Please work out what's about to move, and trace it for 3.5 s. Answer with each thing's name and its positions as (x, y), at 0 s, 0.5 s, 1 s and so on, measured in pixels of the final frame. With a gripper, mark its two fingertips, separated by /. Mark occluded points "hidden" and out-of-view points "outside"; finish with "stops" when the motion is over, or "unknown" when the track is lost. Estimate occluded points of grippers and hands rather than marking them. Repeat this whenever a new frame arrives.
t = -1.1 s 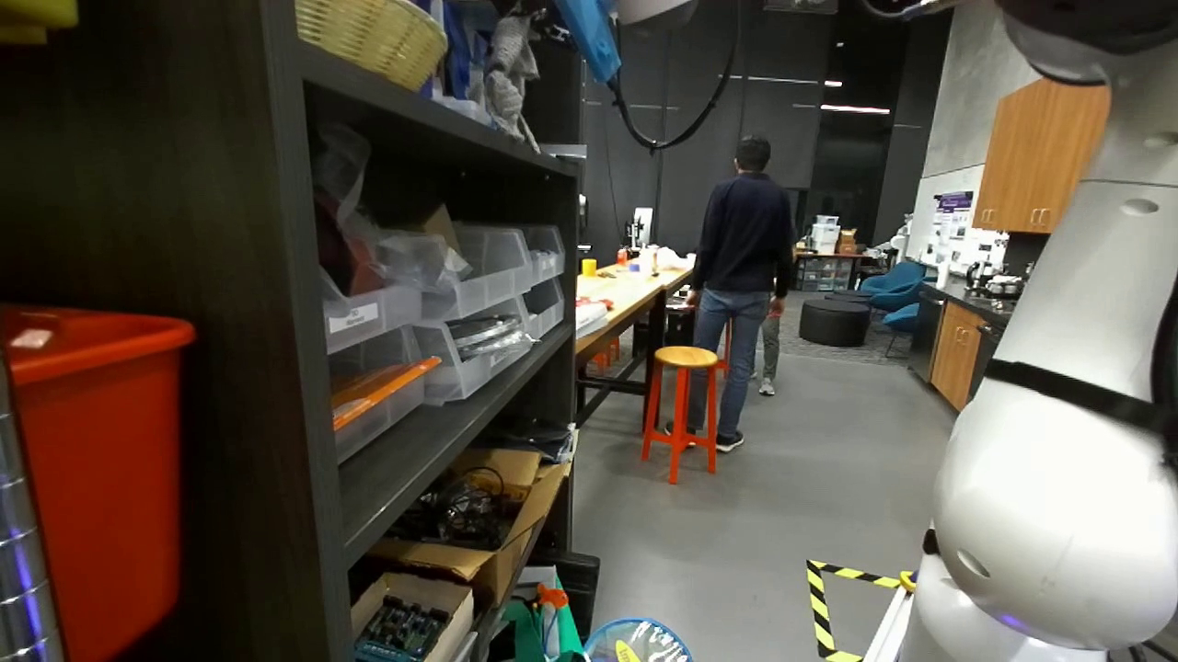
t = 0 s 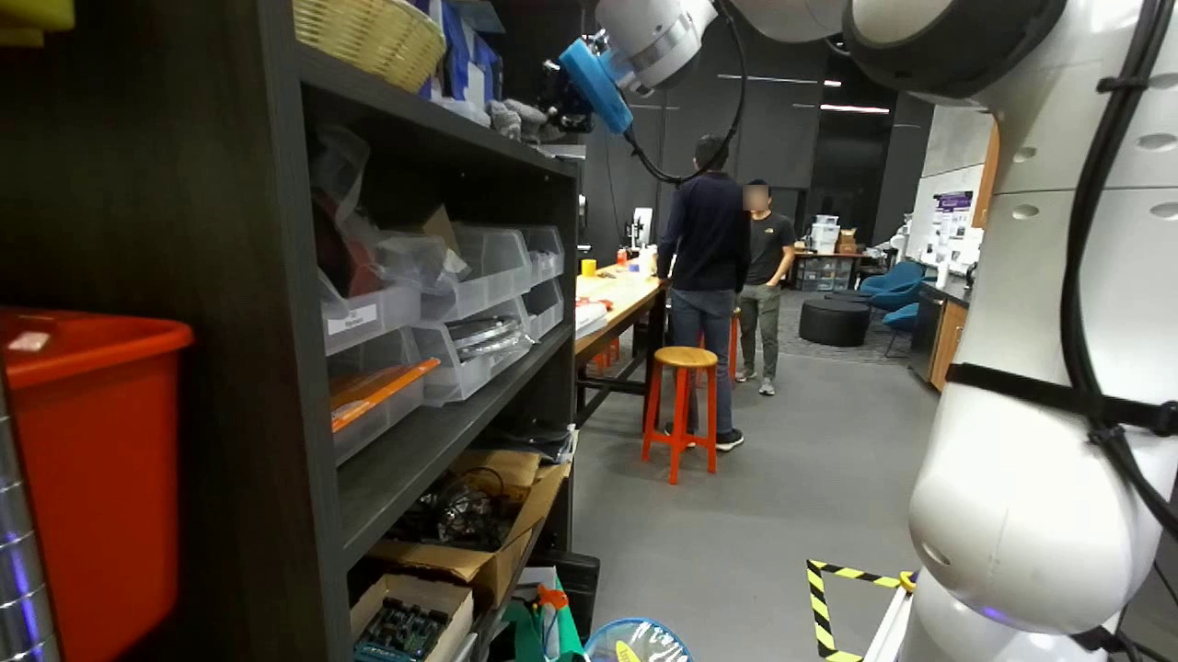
gripper: (533, 130)/(529, 125) (534, 143)/(528, 135) (561, 158)/(531, 135) (580, 157)/(538, 127) (597, 131)/(556, 98) (617, 126)/(576, 91) (662, 164)/(619, 141) (702, 198)/(659, 193)

